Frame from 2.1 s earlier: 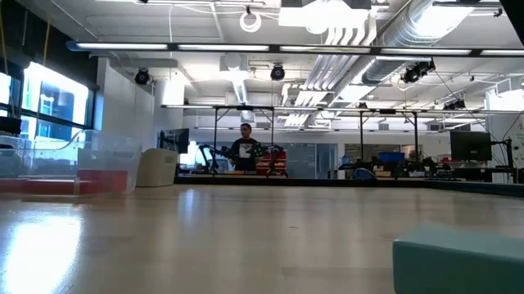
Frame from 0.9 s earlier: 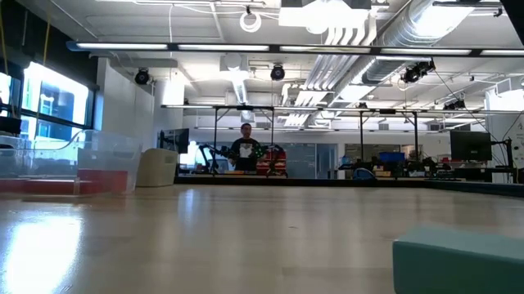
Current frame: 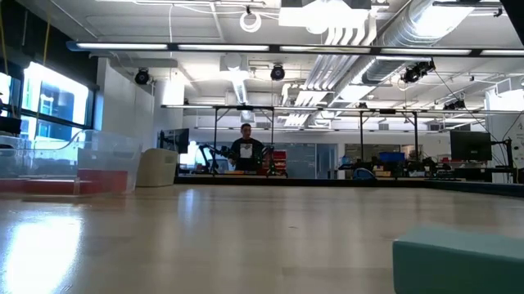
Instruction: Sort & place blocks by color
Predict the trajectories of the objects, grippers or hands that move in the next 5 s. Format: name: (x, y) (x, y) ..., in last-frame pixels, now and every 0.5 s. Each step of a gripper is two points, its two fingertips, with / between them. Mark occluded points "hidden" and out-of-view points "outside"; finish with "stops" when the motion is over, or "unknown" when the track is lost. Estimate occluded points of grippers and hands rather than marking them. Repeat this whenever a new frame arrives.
small yellow block: hidden hidden hidden hidden hidden hidden (195, 72) (165, 117) (154, 147) hidden hidden
robot's left gripper: outside outside outside outside outside (227, 2)/outside (193, 73)/(197, 72) (160, 116)/(164, 116) (151, 145)/(154, 147) (148, 145)/(153, 148) (151, 137)/(156, 139)

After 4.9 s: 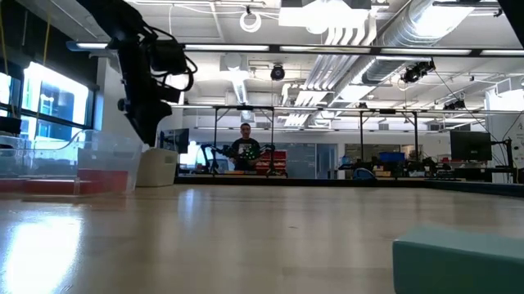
green rectangular block: (463, 265) (463, 265) (463, 265) (463, 265) (463, 265) (463, 265) (463, 265) (463, 265) (385, 227) (294, 177) (244, 119)
robot's left gripper: (146, 142)/(151, 146) (180, 108)/(186, 105) (188, 88)/(194, 79) (176, 46)/(178, 29) outside outside outside outside outside outside (165, 21)/(168, 3)
robot's right gripper: outside outside/(251, 4) (241, 3)/(256, 32) outside/(288, 32) (326, 20)/(353, 64) outside/(493, 129) outside outside outside (311, 193)/(313, 191) (255, 124)/(259, 125)

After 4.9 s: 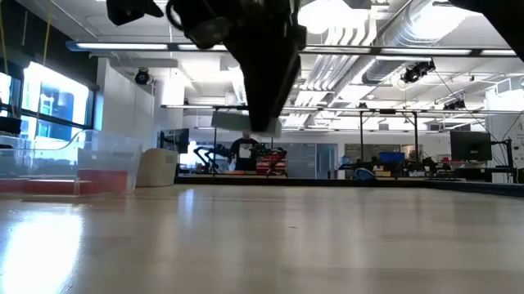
green rectangular block: (246, 124) (234, 97) (224, 104) (218, 97) (215, 91) (211, 85) (210, 83) (209, 83) (209, 82) stops
robot's left gripper: (161, 15)/outside (170, 44)/(177, 32) (188, 62)/(195, 51) (197, 82)/(204, 71) (204, 86)/(212, 73) (205, 84)/(213, 71) (207, 81)/(209, 77) (207, 82)/(210, 76) (204, 84)/(208, 77) (204, 85)/(210, 74) (207, 80)/(208, 77)
robot's right gripper: (262, 134)/(265, 135) (242, 105)/(246, 105) (227, 112)/(232, 111) (227, 108)/(231, 106) (220, 99)/(223, 95) (215, 90)/(219, 87) (214, 90)/(218, 88) (211, 89)/(216, 87) stops

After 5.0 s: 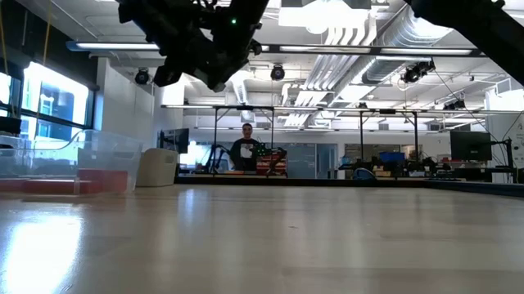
green rectangular block: (210, 78) (169, 66) (110, 47) hidden hidden hidden hidden hidden hidden hidden hidden
robot's left gripper: (207, 80)/(208, 77) (176, 74)/(177, 72) (91, 39)/(90, 36) outside outside outside outside outside outside (98, 5)/outside (102, 16)/(88, 1)
robot's right gripper: (212, 85)/(217, 83) (212, 64)/(225, 61) (231, 54)/(244, 51) (233, 62)/(246, 61) (235, 65)/(247, 64) (235, 66)/(248, 65) (239, 69)/(250, 67) (235, 68)/(248, 68) (229, 62)/(243, 64) (225, 60)/(239, 62) (223, 58)/(238, 62)

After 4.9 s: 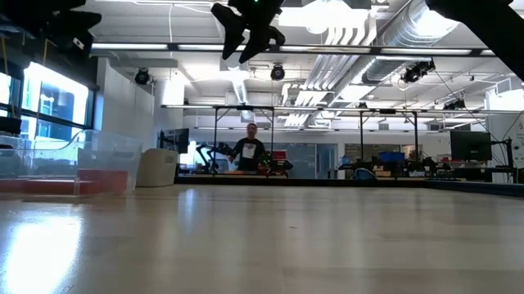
robot's left gripper: (99, 15)/(86, 1) (120, 58)/(111, 47) (131, 80)/(126, 71) stops
robot's right gripper: (224, 59)/(239, 62) (214, 54)/(228, 62) (225, 47)/(237, 54) (283, 52)/(291, 56) (331, 54)/(337, 63) (371, 40)/(373, 57) (394, 51)/(390, 70) (398, 75)/(392, 95) (407, 82)/(398, 103) (410, 86)/(399, 107) (410, 85)/(399, 107)

